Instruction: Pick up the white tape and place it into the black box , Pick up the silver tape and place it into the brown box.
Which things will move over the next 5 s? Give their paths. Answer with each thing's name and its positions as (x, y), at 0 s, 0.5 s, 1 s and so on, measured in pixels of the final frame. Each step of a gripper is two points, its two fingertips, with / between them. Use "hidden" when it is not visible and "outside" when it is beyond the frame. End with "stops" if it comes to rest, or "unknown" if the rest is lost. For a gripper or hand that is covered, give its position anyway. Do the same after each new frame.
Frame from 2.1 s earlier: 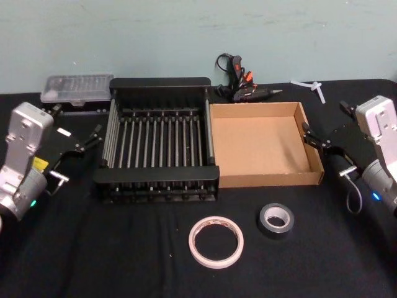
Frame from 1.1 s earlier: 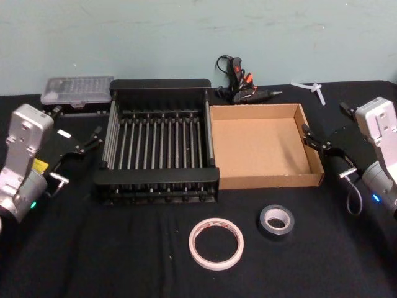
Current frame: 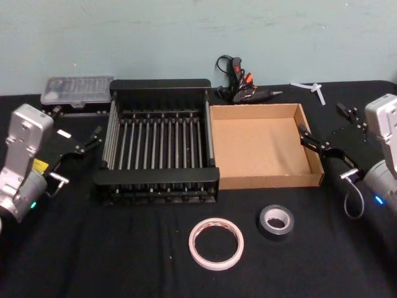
robot's right gripper: (302, 120)/(337, 102) (292, 136)/(327, 118) (285, 175)/(318, 157) (284, 204)/(315, 186) (279, 209)/(310, 191) (276, 212)/(306, 194) (273, 208)/(304, 191) (273, 208)/(304, 191) (273, 209)/(304, 192) (277, 207)/(299, 194) (285, 203)/(293, 198)

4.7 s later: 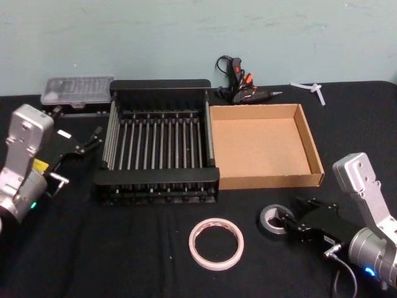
silver tape roll: (276, 220) (280, 220) (280, 205) (277, 174) (274, 144) (265, 139) (257, 133) (254, 139) stops
robot's right gripper: (280, 205)/(296, 196) (287, 202)/(292, 199) (288, 196)/(293, 193) (289, 164)/(293, 160) (278, 126)/(283, 122) (263, 113)/(267, 110) (258, 116)/(262, 113) (257, 116)/(263, 112) (250, 120)/(268, 107) (246, 123)/(273, 105) (248, 126)/(275, 105)

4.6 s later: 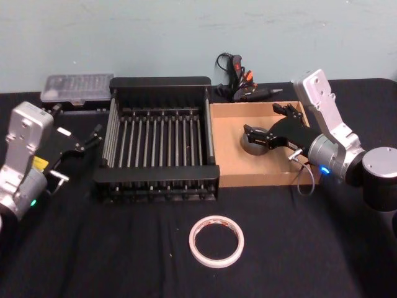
robot's right gripper: (245, 123)/(273, 105) (249, 127)/(277, 106) (250, 154)/(275, 126) (232, 204)/(252, 171) (219, 229)/(238, 196) (214, 236)/(232, 205) (212, 237)/(231, 206) (211, 233)/(230, 202) (211, 236)/(230, 204) (211, 236)/(231, 205) (214, 230)/(226, 210)

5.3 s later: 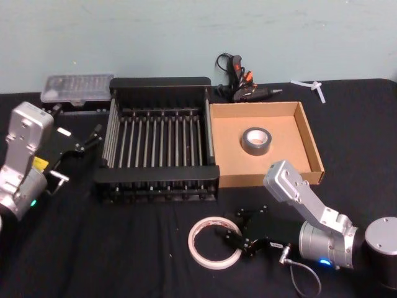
white tape roll: (215, 243) (218, 248) (218, 243) (215, 203) (212, 163) (187, 131) (171, 124) (173, 135) (175, 146) stops
robot's right gripper: (218, 226)/(225, 215) (222, 222)/(224, 219) (222, 216)/(224, 212) (228, 184)/(231, 180) (220, 134)/(223, 131) (197, 105)/(200, 102) (181, 102)/(184, 99) (181, 105)/(183, 103) (175, 107)/(185, 99) (169, 112)/(191, 94) (167, 114)/(193, 93)

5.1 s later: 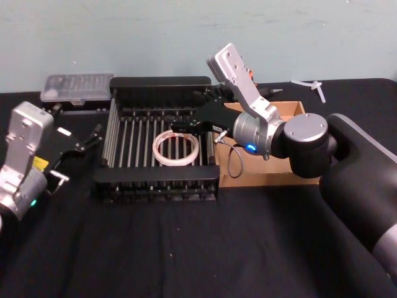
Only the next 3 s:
robot's right gripper: (167, 114)/(193, 93) (180, 105)/(207, 83) (229, 83)/(260, 63) (269, 93)/(304, 78) (276, 127)/(310, 113) stops

